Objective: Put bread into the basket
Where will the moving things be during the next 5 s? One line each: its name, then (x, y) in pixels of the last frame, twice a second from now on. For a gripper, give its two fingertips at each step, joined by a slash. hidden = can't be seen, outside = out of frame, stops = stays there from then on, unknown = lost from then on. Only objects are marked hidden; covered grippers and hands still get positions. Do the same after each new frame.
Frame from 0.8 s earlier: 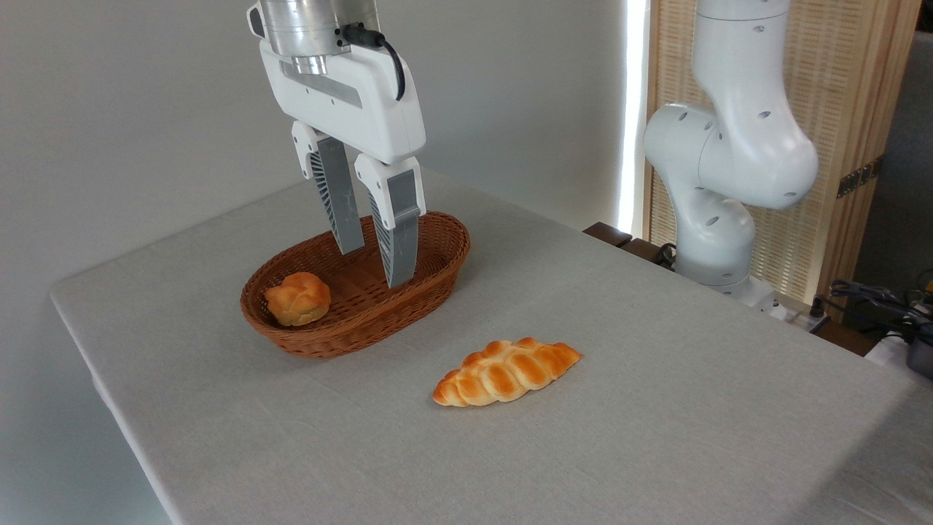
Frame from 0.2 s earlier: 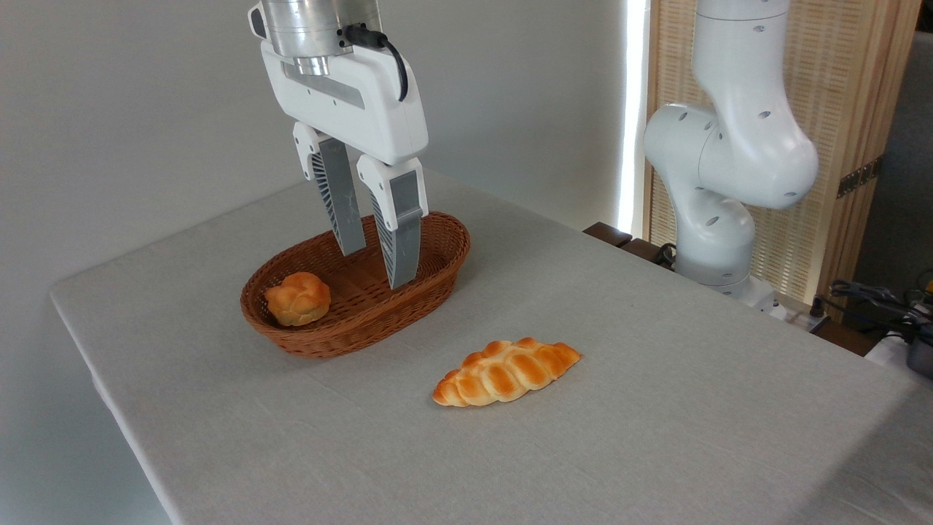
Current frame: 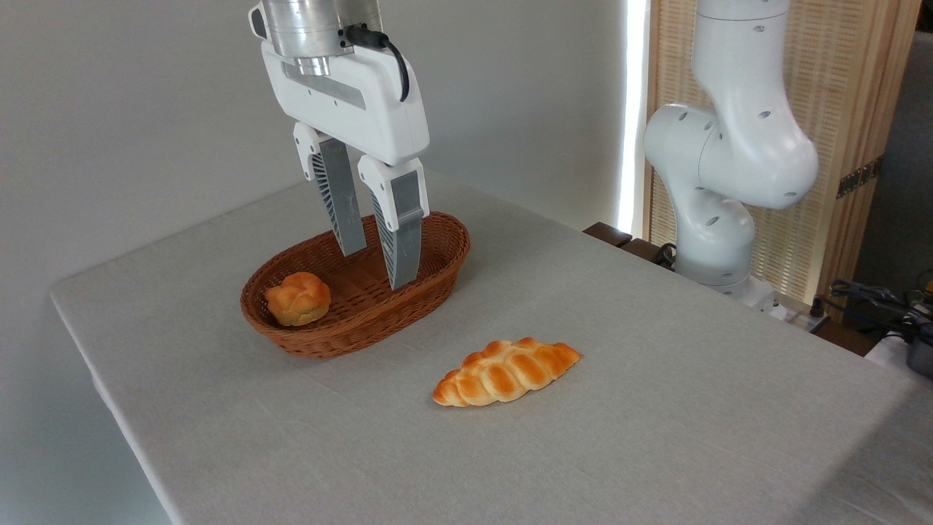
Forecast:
long braided bread: (506, 373) (506, 373) (506, 373) (506, 373) (506, 373) (506, 373) (506, 373) (506, 373) (506, 373) (508, 375) (497, 352)
robot gripper: (356, 252)/(404, 284) (356, 252)/(405, 284) (357, 249)/(407, 281) (360, 249)/(411, 281) (405, 277)/(447, 312) (450, 305)/(483, 342) (487, 330)/(513, 369) (493, 337)/(518, 376) (493, 349)/(515, 385) (498, 358)/(516, 389) (486, 334)/(502, 361)

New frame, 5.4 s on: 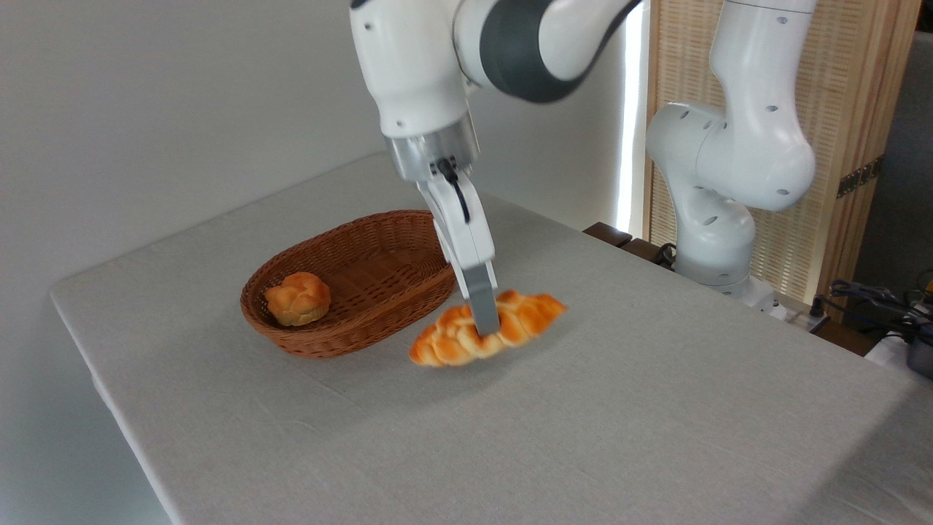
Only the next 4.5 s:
long braided bread: (485, 330) (426, 255) (400, 254) (382, 270) (372, 280) stops
robot gripper: (474, 308)/(488, 332) (415, 235)/(429, 256) (389, 228)/(407, 249) (371, 238)/(395, 259) (352, 232)/(381, 256) (350, 218)/(386, 248) (371, 230)/(417, 263) (372, 236)/(423, 269) (363, 236)/(413, 269) (360, 241)/(408, 274)

